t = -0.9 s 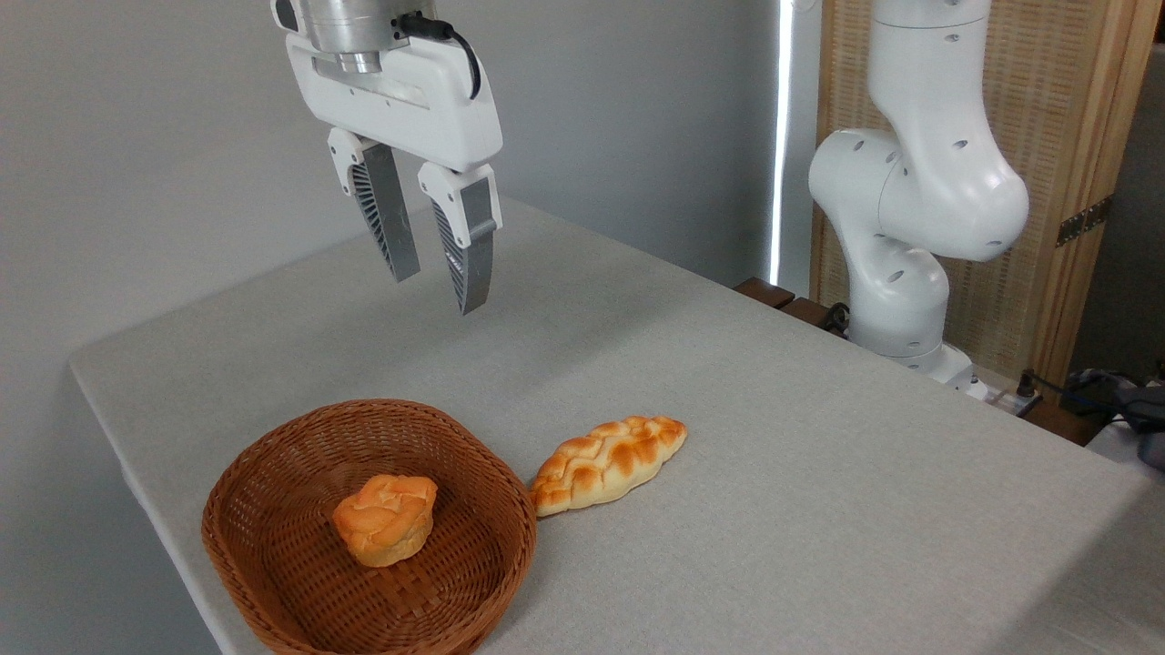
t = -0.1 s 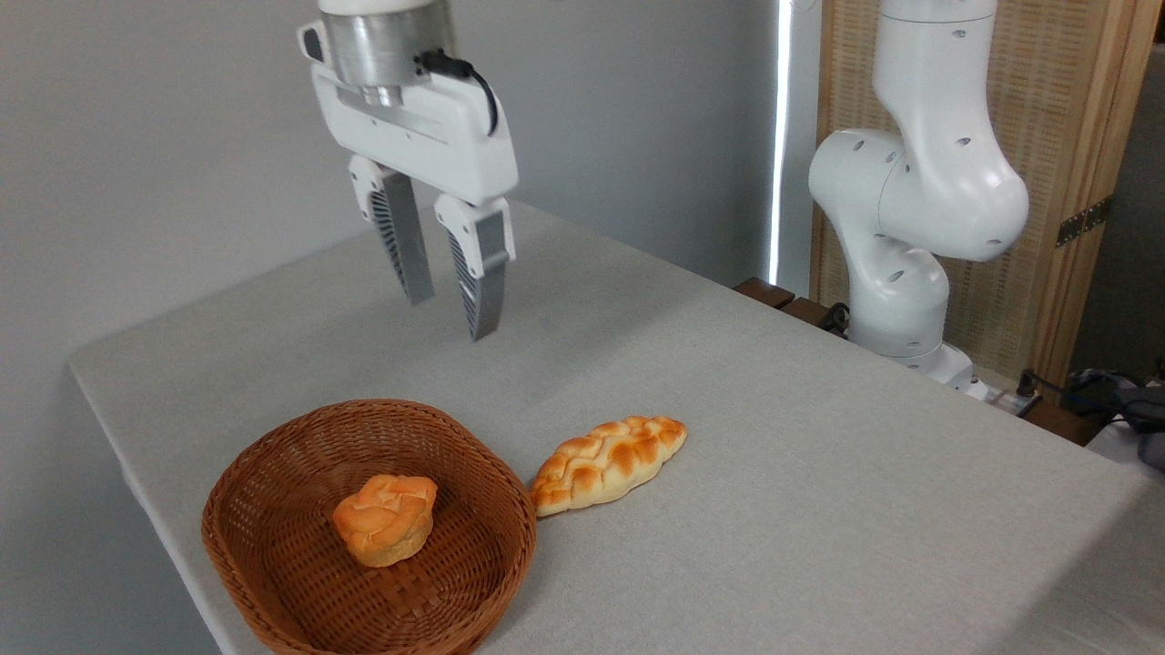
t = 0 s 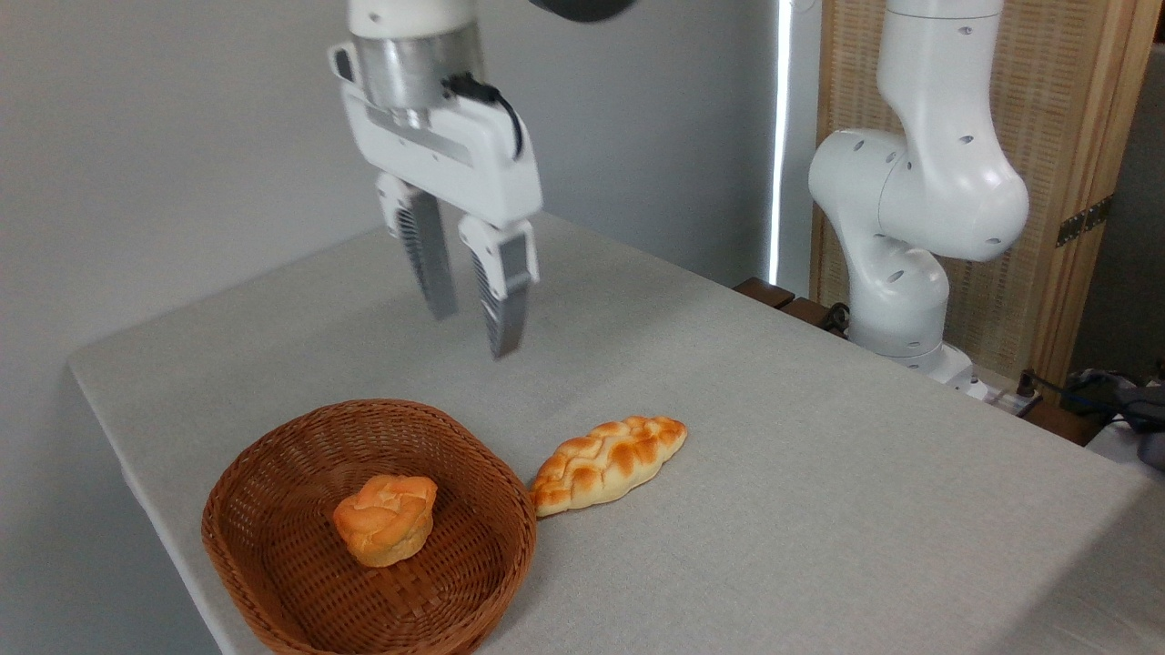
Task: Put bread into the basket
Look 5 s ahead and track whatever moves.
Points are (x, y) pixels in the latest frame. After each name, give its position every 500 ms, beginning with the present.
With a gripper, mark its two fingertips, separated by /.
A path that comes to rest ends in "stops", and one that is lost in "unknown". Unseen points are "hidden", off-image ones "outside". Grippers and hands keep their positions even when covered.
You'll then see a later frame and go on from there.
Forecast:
long braided bread: (606, 462) (606, 462) (606, 464) (606, 462) (601, 451) (461, 408) (352, 470) (338, 471) (366, 535) (373, 551) (373, 551)
white gripper with grey fingers: (446, 317)/(506, 353) (566, 397)/(617, 448) (586, 426)/(637, 477) (590, 448)/(630, 488) (590, 435)/(623, 468) (457, 391)/(484, 424) (351, 450)/(380, 487) (333, 443)/(370, 490) (324, 439)/(375, 499) (376, 338)/(432, 393) (419, 299)/(478, 342)

